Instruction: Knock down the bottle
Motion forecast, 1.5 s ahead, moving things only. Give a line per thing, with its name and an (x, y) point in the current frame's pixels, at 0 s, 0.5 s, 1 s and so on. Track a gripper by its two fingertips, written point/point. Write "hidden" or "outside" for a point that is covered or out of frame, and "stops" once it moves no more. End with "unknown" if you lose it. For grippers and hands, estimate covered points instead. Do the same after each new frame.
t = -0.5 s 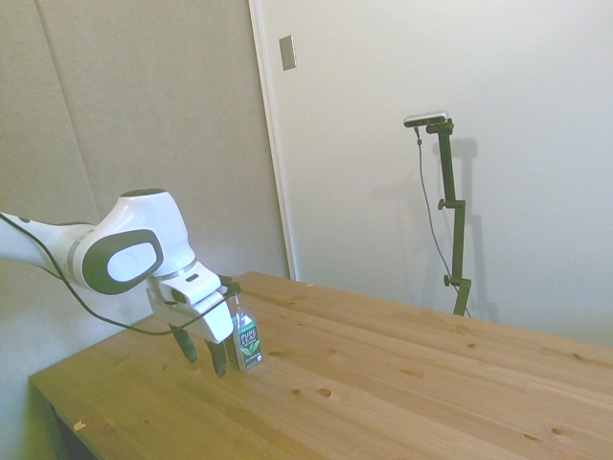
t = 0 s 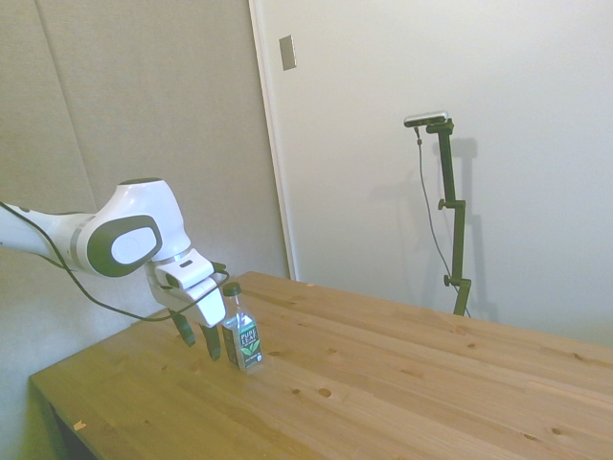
gripper: (215, 353)/(192, 341) (201, 327)/(186, 317) (210, 317)/(204, 314) (233, 297)/(233, 297)

